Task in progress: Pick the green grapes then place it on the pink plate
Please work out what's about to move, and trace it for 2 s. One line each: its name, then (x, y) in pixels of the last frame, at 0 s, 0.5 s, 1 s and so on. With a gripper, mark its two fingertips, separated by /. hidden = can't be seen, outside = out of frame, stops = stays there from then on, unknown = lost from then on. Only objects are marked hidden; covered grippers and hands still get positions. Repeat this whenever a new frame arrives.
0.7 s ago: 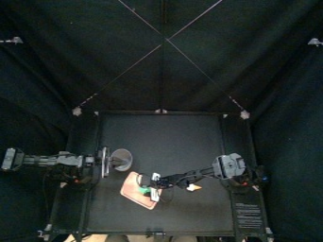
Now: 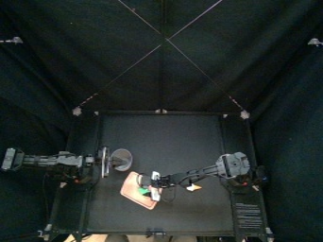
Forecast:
right gripper: (142, 196)/(140, 185) (154, 189)/(152, 179) (165, 183)/(164, 173) (172, 179)/(171, 169) (173, 178)/(172, 168)

